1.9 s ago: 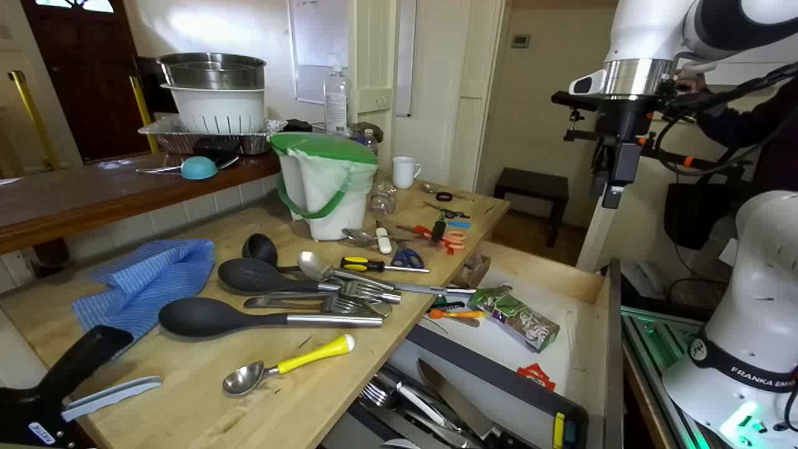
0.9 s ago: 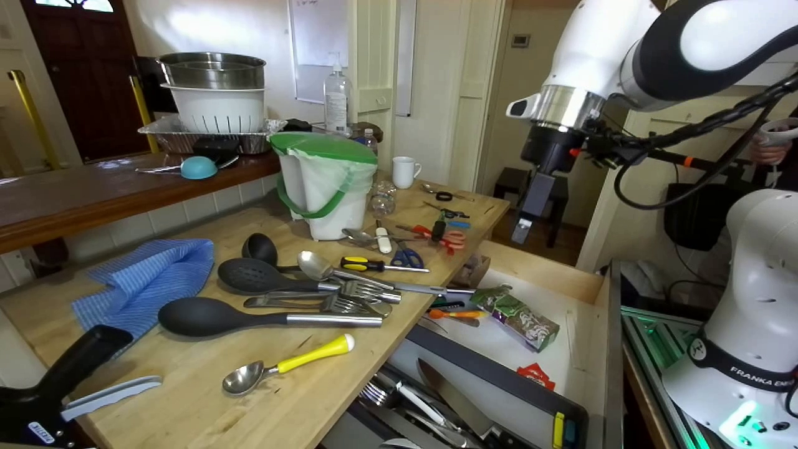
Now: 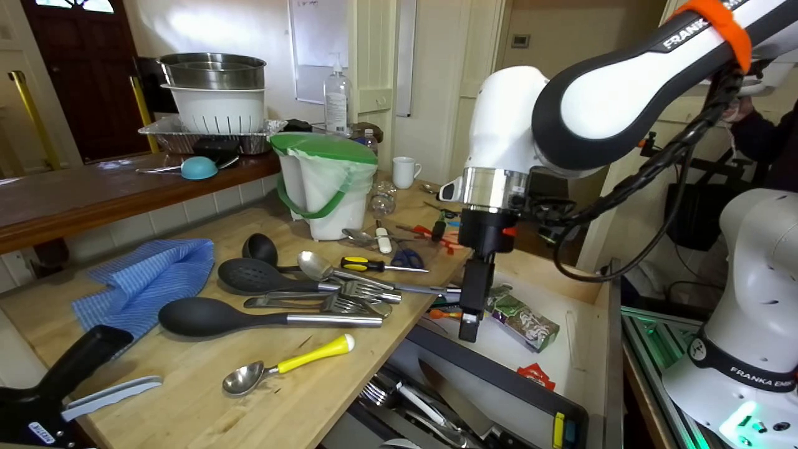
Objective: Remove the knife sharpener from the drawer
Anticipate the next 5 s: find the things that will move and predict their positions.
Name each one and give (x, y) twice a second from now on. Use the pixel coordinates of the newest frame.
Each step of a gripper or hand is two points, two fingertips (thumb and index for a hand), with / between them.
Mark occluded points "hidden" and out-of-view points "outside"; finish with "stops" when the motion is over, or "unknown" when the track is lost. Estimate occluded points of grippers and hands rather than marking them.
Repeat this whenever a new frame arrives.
human hand: (736, 100)/(726, 109) (764, 106)/(754, 117) outside (757, 96)/(748, 105) outside outside outside outside outside outside outside
gripper: (475, 317)/(469, 337) (445, 404)/(427, 429) outside outside outside outside outside outside outside outside outside

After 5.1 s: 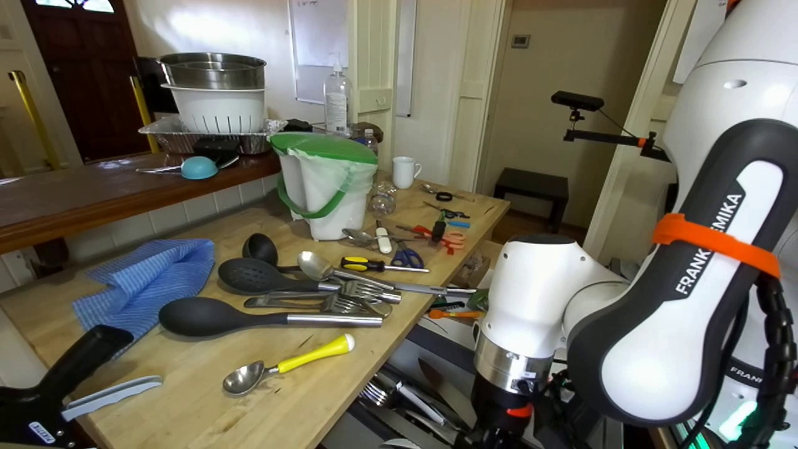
gripper: outside (465, 444)/outside outside outside outside outside outside outside outside outside outside

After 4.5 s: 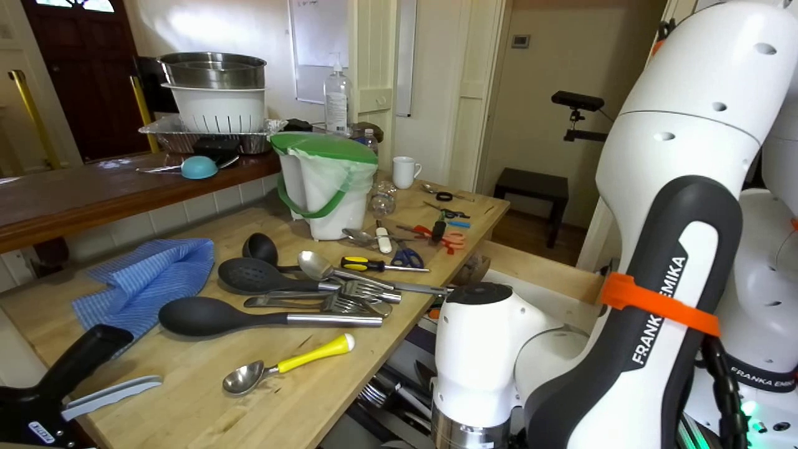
human hand: outside outside outside outside (753, 118)/(743, 126) outside outside outside outside (738, 105)/(727, 117) (737, 113)/(728, 120)

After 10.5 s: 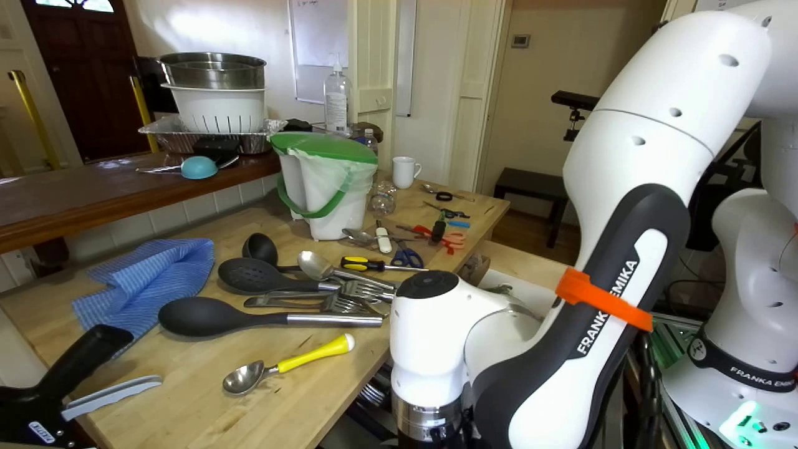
black-handled knife sharpener: hidden hidden (505, 433) (498, 399) (490, 365) (499, 370) (507, 375) (500, 353) (479, 206) (493, 133) (494, 144)
human hand: outside outside outside outside (743, 52)/(731, 64) (753, 37)/(742, 49) (764, 21)/(753, 35) (769, 6)/(759, 22) outside outside outside
gripper: outside outside outside (490, 374)/(478, 375) (491, 368)/(478, 367) (512, 396)/(500, 395) (525, 409)/(518, 413) (500, 356)/(499, 366) (475, 201)/(469, 199) (492, 139)/(484, 130) (492, 150)/(481, 142)

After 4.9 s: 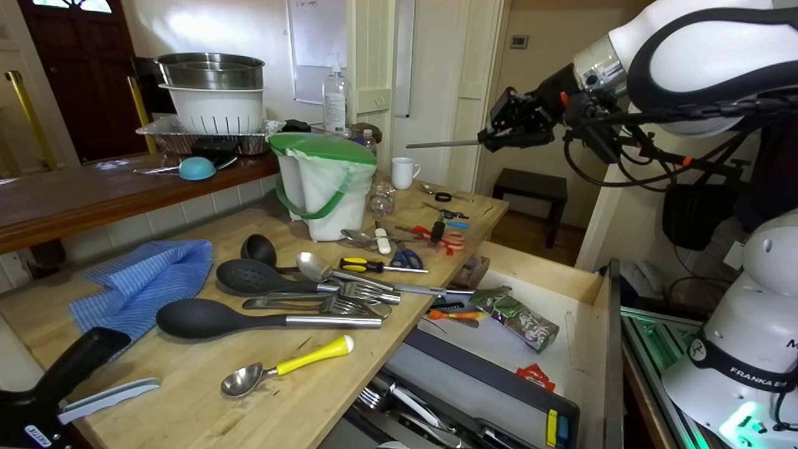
black-handled knife sharpener: (494, 142) (498, 153) (501, 147) (495, 144) (490, 140) (476, 148) (470, 152) (465, 162) (452, 173) (440, 188) (431, 206)
human hand: outside outside outside outside (636, 117)/(626, 126) (638, 119)/(628, 128) (648, 128)/(639, 136) (647, 146)/(637, 153) (637, 162)/(627, 169) (638, 174)/(629, 181) (646, 177)/(637, 185)
gripper: (491, 149)/(480, 141) (494, 160)/(482, 152) (499, 155)/(488, 145) (502, 141)/(492, 131) (484, 148)/(476, 139) (471, 156)/(462, 148) (466, 160)/(457, 152) (464, 166)/(455, 159) (449, 180)/(440, 173) (439, 192)/(430, 186) (428, 210)/(419, 206)

